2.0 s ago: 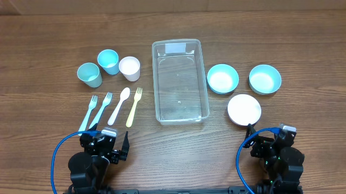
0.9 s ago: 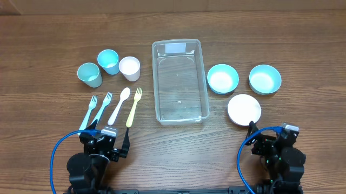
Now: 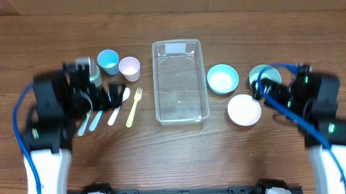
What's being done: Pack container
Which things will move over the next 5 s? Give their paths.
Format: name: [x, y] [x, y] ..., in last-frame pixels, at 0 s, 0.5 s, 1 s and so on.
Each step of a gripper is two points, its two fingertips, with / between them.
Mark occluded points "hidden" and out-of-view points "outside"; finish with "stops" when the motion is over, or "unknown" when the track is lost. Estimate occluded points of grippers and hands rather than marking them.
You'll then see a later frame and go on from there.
green bowl: [265, 79] [265, 79] [266, 78] [274, 73] [234, 54] [176, 60] [177, 63] [181, 64] stops
pale pink bowl: [244, 110] [244, 110] [244, 110] [244, 110] [244, 110] [244, 110] [244, 110] [246, 109] [252, 104] [245, 92] [221, 61]
robot's left gripper: [97, 86]/[124, 86] [93, 73]/[121, 70] stops
robot's right gripper: [253, 84]/[278, 94] [271, 73]/[294, 86] [273, 79]/[290, 90] [282, 90]/[283, 90] [230, 46]/[230, 46] [193, 65]/[193, 65] [185, 64]/[199, 64] [249, 55]/[268, 63] [253, 111]/[265, 119] [259, 115]/[259, 115] [213, 52]/[213, 52]

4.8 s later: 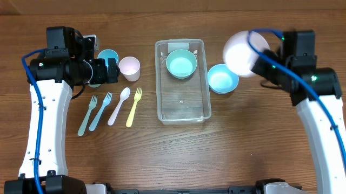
pale pink bowl: [246, 54] [183, 71] [181, 66] [180, 63] stops
blue bowl: [223, 79] [223, 79] [223, 79] [223, 79] [223, 79] [223, 79] [239, 49] [205, 53] [180, 58] [181, 61] [181, 61]
robot's left gripper: [92, 74]/[119, 71] [92, 74]/[119, 71] [92, 74]/[119, 71] [92, 74]/[119, 71] [92, 74]/[119, 71] [92, 74]/[119, 71] [92, 74]/[119, 71] [92, 74]/[119, 71] [92, 74]/[119, 71] [92, 74]/[119, 71] [83, 78]/[108, 66]
robot's right gripper: [255, 60]/[255, 60] [195, 71]/[195, 71] [190, 59]/[193, 60] [216, 47]/[230, 49] [234, 79]/[245, 84] [235, 84]/[238, 85] [254, 49]/[254, 49] [192, 49]/[192, 49] [190, 57]/[200, 56] [265, 25]/[287, 35] [314, 35]/[337, 58]

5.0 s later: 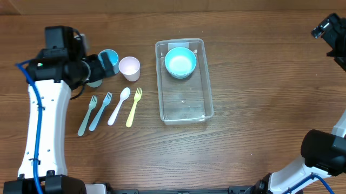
green bowl: [180, 64] [180, 64] [180, 64] [180, 64] [180, 64] hidden hidden hidden [189, 63] [188, 64] hidden
pale pink bowl: [180, 63] [180, 63] [180, 63] [180, 63] [180, 63] hidden hidden hidden [189, 62] [188, 63] hidden
blue bowl: [181, 61] [181, 61] [181, 61] [181, 61] [181, 61] hidden [189, 61] [189, 61] [189, 61] [189, 62] [187, 63]
green cup: [90, 75] [90, 75] [89, 76] [83, 67] [128, 58] [203, 69] [194, 81] [195, 86] [196, 88] [194, 88] [190, 89]
clear plastic container: [184, 81] [184, 81] [184, 81] [184, 81] [184, 81] [188, 81] [197, 81] [197, 81] [197, 81] [195, 82] [192, 83]
robot's left gripper: [83, 78]/[108, 66] [64, 98]/[81, 80] [68, 87]/[88, 74] [80, 87]/[80, 87] [118, 32]/[118, 32] [195, 74]/[195, 74] [185, 81]/[185, 81] [183, 82]/[187, 83] [210, 60]/[217, 62] [241, 91]/[241, 91] [224, 105]/[224, 105]

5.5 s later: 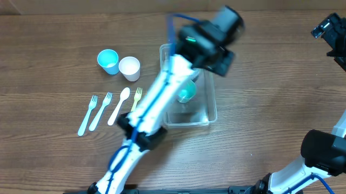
blue cup: [109, 62] [109, 62] [109, 62] [109, 66] [125, 52] [180, 66] [191, 81] [189, 89] stops
pale pink cup: [130, 69] [130, 69] [130, 69] [130, 69] [130, 70] [130, 70] [130, 70] [130, 70] hidden [130, 70] [130, 60]
robot's left gripper: [207, 59]/[224, 65] [105, 33]/[124, 29] [94, 64]/[111, 60] [105, 72]/[106, 72] [98, 51]/[98, 51] [183, 68]/[183, 68] [180, 85]/[181, 85] [172, 86]/[185, 88] [139, 51]/[164, 53] [107, 62]/[125, 56] [120, 75]/[127, 73]

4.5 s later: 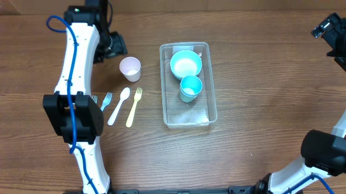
pale pink cup: [130, 70] [130, 60] [141, 55] [199, 68] [195, 76] [191, 85] stops
robot's left gripper: [107, 62]/[125, 56] [120, 75]/[127, 73] [132, 37]/[132, 37] [188, 63]/[188, 63] [180, 81]/[188, 83] [142, 58]/[162, 58] [64, 102]/[88, 93] [78, 110]/[96, 108] [76, 115]/[92, 113] [83, 111]/[90, 110] [88, 111]/[88, 111]

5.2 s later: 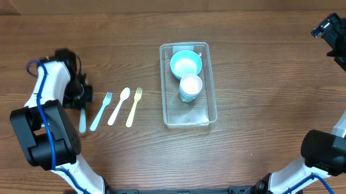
green fork: [83, 112] [157, 64] [167, 80] [178, 96] [186, 109] stops
blue fork: [101, 112] hidden hidden hidden hidden hidden hidden [100, 85] hidden [190, 106] [190, 111]
robot's left gripper: [84, 108]/[85, 108] [167, 58]/[168, 59] [198, 97]/[198, 97] [195, 95]/[198, 103] [106, 65]/[118, 70] [98, 101]/[108, 101] [103, 110]/[104, 110] [115, 63]/[116, 63] [205, 95]/[205, 96] [183, 92]/[190, 110] [104, 73]/[118, 76]

